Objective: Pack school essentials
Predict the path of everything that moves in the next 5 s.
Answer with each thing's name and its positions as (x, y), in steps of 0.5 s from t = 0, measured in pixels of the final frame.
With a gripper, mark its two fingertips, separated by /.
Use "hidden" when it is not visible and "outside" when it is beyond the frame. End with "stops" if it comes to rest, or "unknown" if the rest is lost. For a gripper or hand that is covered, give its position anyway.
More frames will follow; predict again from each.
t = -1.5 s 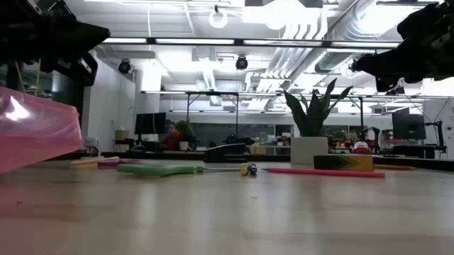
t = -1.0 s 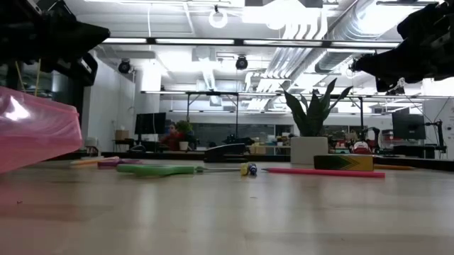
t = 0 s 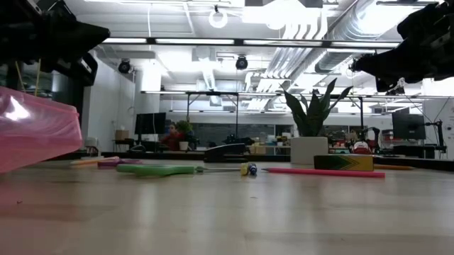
robot's left gripper: (109, 19)/(109, 19) (109, 19)/(109, 19) (109, 19)/(109, 19) (109, 19)/(109, 19) (109, 19)/(109, 19) (109, 19)/(109, 19) (109, 19)/(109, 19) (109, 11)/(109, 11) outside (137, 39)/(136, 38) (140, 114)/(126, 113)
robot's right gripper: (356, 68)/(356, 68) (356, 68)/(356, 68) (356, 68)/(356, 68) (356, 68)/(356, 68) (356, 68)/(356, 68) outside outside outside outside stops

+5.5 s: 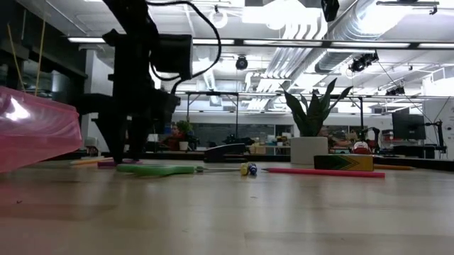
purple scissors: (119, 162) (119, 162) (124, 153) (242, 158) (358, 169) (401, 172) (419, 174) (419, 174) (419, 174) (416, 169) (387, 123)
blue pen: (253, 169) (253, 169) (253, 169) (258, 165) (288, 170) (329, 171) (345, 172) stops
pink pencil: (323, 172) (323, 172) (323, 172) (323, 174) (364, 180) (370, 180) stops
yellow pen: (244, 169) (244, 169) (244, 169) (245, 169) (236, 168) stops
orange pencil with eraser cap: (94, 161) (94, 161) (74, 160) stops
robot's left gripper: (135, 146)/(121, 148) (132, 154)/(121, 155) (141, 133)/(141, 133) outside outside stops
robot's right gripper: outside outside outside outside outside (379, 85)/(382, 92) outside outside outside outside (439, 145)/(439, 145)

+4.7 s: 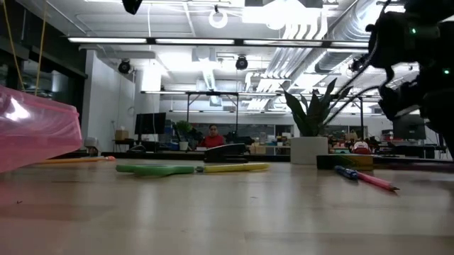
purple scissors: (415, 166) (368, 95) (323, 40) (282, 11) (264, 14) (232, 24) (231, 35) (229, 41) (225, 40) (220, 36) (210, 26)
robot's left gripper: outside outside outside outside outside outside (230, 17)/outside (228, 19)/(234, 10) (232, 13)/(232, 12) (229, 13)/(229, 12) (215, 4)/(215, 3)
robot's right gripper: outside (416, 115)/(416, 115) (315, 41)/(315, 41) (284, 31)/(284, 31) (260, 40)/(260, 40) (236, 47)/(236, 47) (236, 57)/(236, 57) (236, 58)/(236, 58) (236, 58)/(236, 58) (234, 57)/(238, 61) (230, 46)/(240, 62)

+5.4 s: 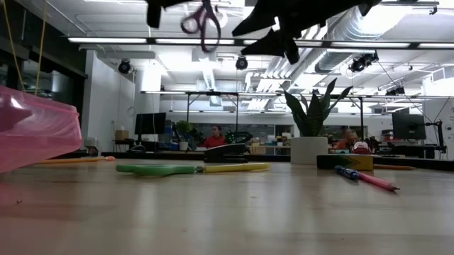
purple scissors: (203, 18) hidden hidden (6, 40) (12, 104) (15, 136) (16, 155) (18, 174) stops
translucent pink pencil box: (37, 130) (37, 130) (37, 130) (37, 130) (37, 131) (39, 139) (41, 150) (43, 160) stops
robot's right gripper: (233, 36)/(242, 52) (238, 24)/(245, 43) (240, 29)/(247, 47) (242, 35)/(249, 52) (242, 40)/(250, 56) (246, 39)/(253, 56) (280, 25)/(284, 42) (270, 9)/(274, 27) outside/(290, 4) outside/(295, 5) (296, 11)/(299, 33)

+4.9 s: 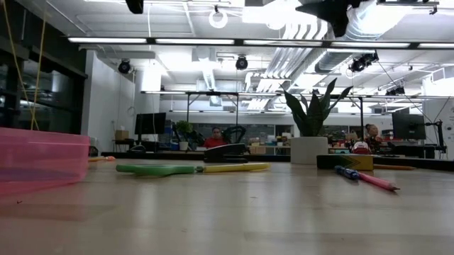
blue pen: (346, 172) (346, 172) (348, 172) (357, 173) (350, 166) (265, 74) (264, 10) (264, 10) (244, 5) stops
robot's left gripper: outside outside outside outside outside outside outside outside outside (250, 3)/outside outside
robot's right gripper: outside/(296, 11) (334, 124)/(354, 132) (324, 168)/(349, 172) (343, 174)/(350, 175) (327, 158)/(327, 158) (248, 55)/(248, 55) outside outside outside stops

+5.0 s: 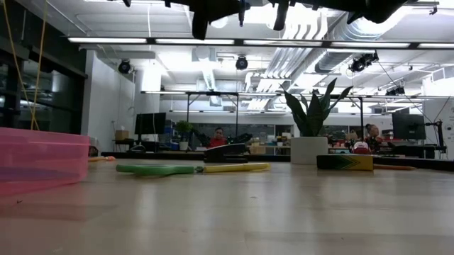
blue pen: (242, 3) (239, 7) (176, 2) (130, 3) (85, 4) (39, 6) (34, 46) (28, 86) (24, 129) (21, 177) (21, 177)
robot's right gripper: outside outside outside outside outside outside/(268, 3) outside/(268, 6) outside/(269, 10) stops

